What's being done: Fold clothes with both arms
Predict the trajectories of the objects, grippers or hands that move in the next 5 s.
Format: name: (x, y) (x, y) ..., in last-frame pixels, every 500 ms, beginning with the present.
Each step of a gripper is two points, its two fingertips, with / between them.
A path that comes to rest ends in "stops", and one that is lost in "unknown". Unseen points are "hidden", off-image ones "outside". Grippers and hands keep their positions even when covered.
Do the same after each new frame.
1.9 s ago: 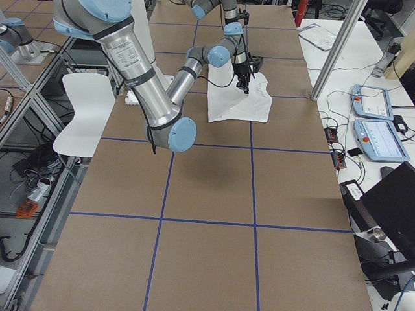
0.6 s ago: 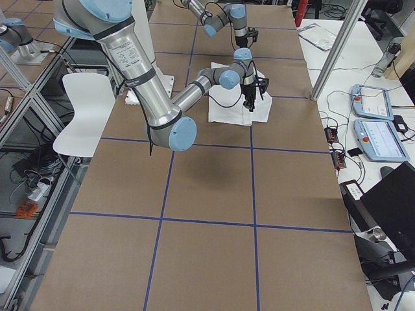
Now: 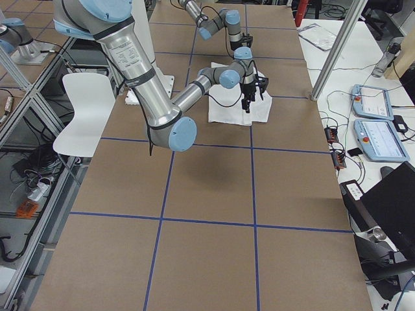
robot's left gripper: (241, 60)/(238, 68) (240, 64)/(237, 72) (252, 59)/(251, 67) (260, 57)/(260, 67) (267, 54)/(266, 63) (251, 45)/(249, 52) (231, 47)/(227, 53) (223, 58)/(221, 62) (219, 62)/(218, 66) (216, 64)/(214, 67) (214, 66)/(213, 69)

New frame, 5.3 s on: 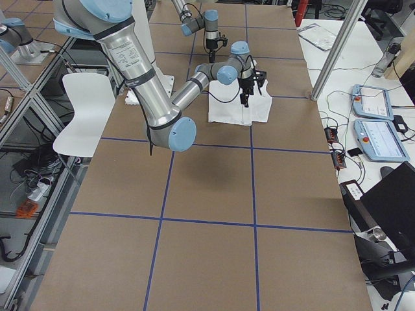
white garment: (237, 95) (240, 89) (242, 83) (250, 79) (258, 77) (258, 77) (258, 77) (258, 77) (258, 77) (257, 78) (253, 81)
robot's left gripper: (213, 67)/(212, 69) (211, 63)/(211, 63) (232, 52)/(232, 52) (264, 48)/(264, 48) (279, 44)/(277, 48) (273, 38)/(268, 45) (271, 37)/(267, 44) stops
robot's right gripper: (252, 96)/(247, 107) (251, 96)/(246, 107) (250, 97)/(245, 108) (249, 94)/(244, 106) (248, 93)/(244, 104) (249, 87)/(242, 97) (241, 90)/(232, 99) (238, 93)/(230, 100) (237, 93)/(229, 101) (235, 94)/(229, 100) (234, 95)/(231, 98)

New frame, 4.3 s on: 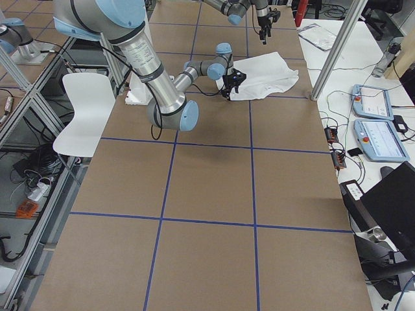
white garment: (258, 77) (254, 80) (251, 83) (247, 85) (236, 90) (232, 91) stops
robot's right gripper: (237, 93)/(229, 100) (234, 95)/(230, 99) (232, 97)/(231, 97) (214, 98)/(214, 99) (198, 97)/(198, 98) (205, 95)/(201, 101) (228, 88)/(223, 97) (242, 85)/(238, 93) (246, 85)/(243, 93) (251, 92)/(248, 98) (253, 96)/(251, 102)

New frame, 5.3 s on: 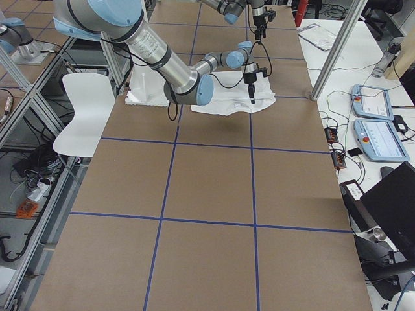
robot's left gripper: (264, 38)/(260, 44) (264, 38)/(260, 44) (264, 38)/(260, 44) (264, 38)/(260, 44) (264, 38)/(260, 44) (264, 38)/(260, 44) (264, 38)/(260, 44) (262, 39)/(259, 45) (242, 46)/(239, 50) (215, 53)/(213, 56) (196, 64)/(195, 68)
robot's right gripper: (254, 99)/(253, 104) (256, 110)/(259, 113) (252, 106)/(256, 110) (236, 96)/(237, 102) (222, 95)/(222, 101) (216, 100)/(215, 105) (204, 112)/(205, 116) (203, 110)/(203, 116) (203, 103)/(202, 113) (204, 103)/(200, 114) (203, 105)/(199, 116)

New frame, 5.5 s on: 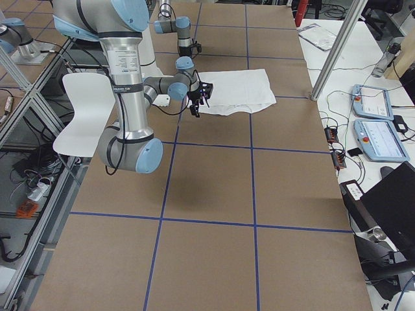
robot's right gripper: (202, 105)/(198, 117) (202, 106)/(198, 117) (202, 105)/(198, 117) (202, 105)/(198, 117) (201, 105)/(197, 117) (197, 101)/(189, 110) (197, 99)/(187, 107) (198, 100)/(189, 109) (197, 102)/(189, 109) (197, 103)/(190, 109) (195, 105)/(192, 108)

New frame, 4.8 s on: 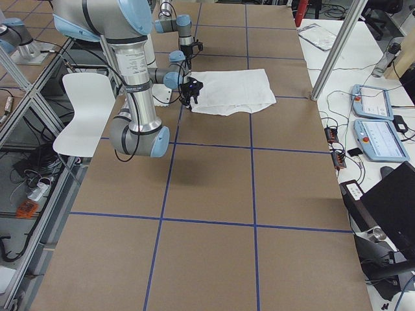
robot's left gripper: (190, 75)/(190, 75) (189, 75)/(189, 75) (189, 75)/(189, 75) (189, 75)/(189, 75) (189, 75)/(189, 75) (189, 74)/(189, 75) (189, 74)/(189, 74) (189, 73)/(189, 74) (188, 72)/(188, 72) (186, 71)/(186, 71) (181, 60)/(181, 60)
robot's right gripper: (196, 104)/(191, 109) (194, 106)/(194, 106) (196, 106)/(195, 106) (200, 103)/(192, 110) (200, 103)/(190, 111) (198, 103)/(189, 112) (198, 106)/(191, 112) (197, 107)/(193, 111) (197, 107)/(196, 108) (197, 100)/(196, 101) (190, 88)/(189, 89)

